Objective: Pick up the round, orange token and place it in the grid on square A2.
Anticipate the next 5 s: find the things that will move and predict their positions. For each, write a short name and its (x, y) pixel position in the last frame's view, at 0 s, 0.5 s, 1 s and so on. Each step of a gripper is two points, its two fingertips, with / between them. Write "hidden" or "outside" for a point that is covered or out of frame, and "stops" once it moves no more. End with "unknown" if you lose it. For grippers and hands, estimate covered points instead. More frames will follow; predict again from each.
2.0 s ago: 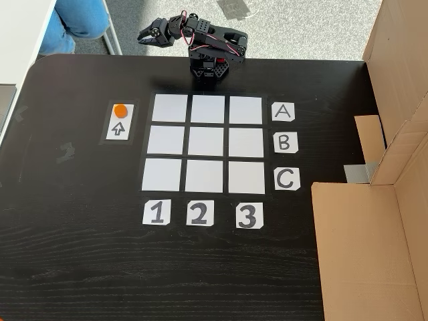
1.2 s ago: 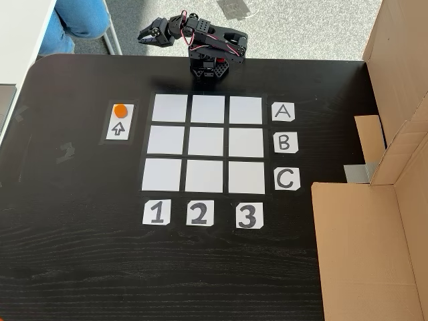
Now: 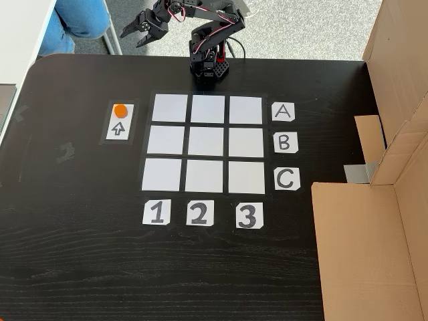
round orange token: (120, 111) (120, 111) (120, 111) (120, 111) (120, 111) (120, 111) (120, 111) (120, 108) (119, 104) (123, 99) (136, 91)
gripper: (134, 46)/(124, 41) (130, 56)/(108, 46) (122, 59)/(97, 50) (123, 78)/(99, 75) (129, 94)/(105, 95) (131, 105)/(108, 108) (133, 111)/(111, 114) (135, 113)/(116, 115) (132, 112)/(125, 112) (119, 96)/(111, 97) (123, 85)/(117, 88)

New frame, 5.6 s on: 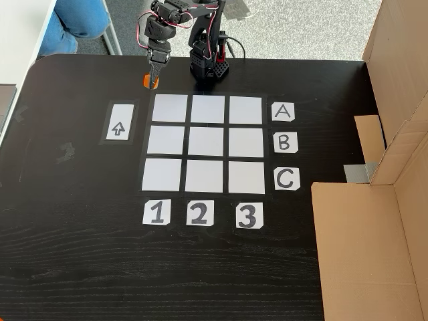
round orange token: (151, 82) (175, 83) (190, 88) (201, 94) (202, 102) stops
gripper: (150, 83)/(151, 87) (175, 84)/(178, 88) (197, 91)/(202, 94) (199, 95)/(205, 98) (200, 104)/(206, 107) (201, 104)/(207, 107) (200, 104)/(218, 111) (196, 111)/(215, 119) (173, 108)/(196, 119) (118, 54)/(120, 46) (108, 6)/outside

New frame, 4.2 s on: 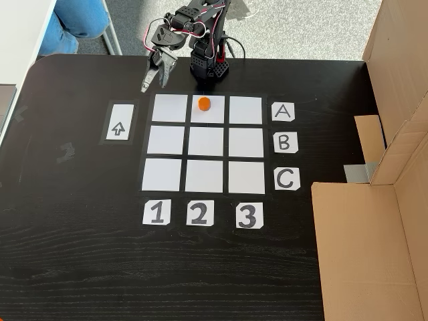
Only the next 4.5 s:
gripper: (145, 92)/(157, 97) (107, 25)/(104, 8) (114, 12)/outside (124, 26)/(122, 23) (131, 44)/(131, 43) (134, 47)/(134, 47) stops

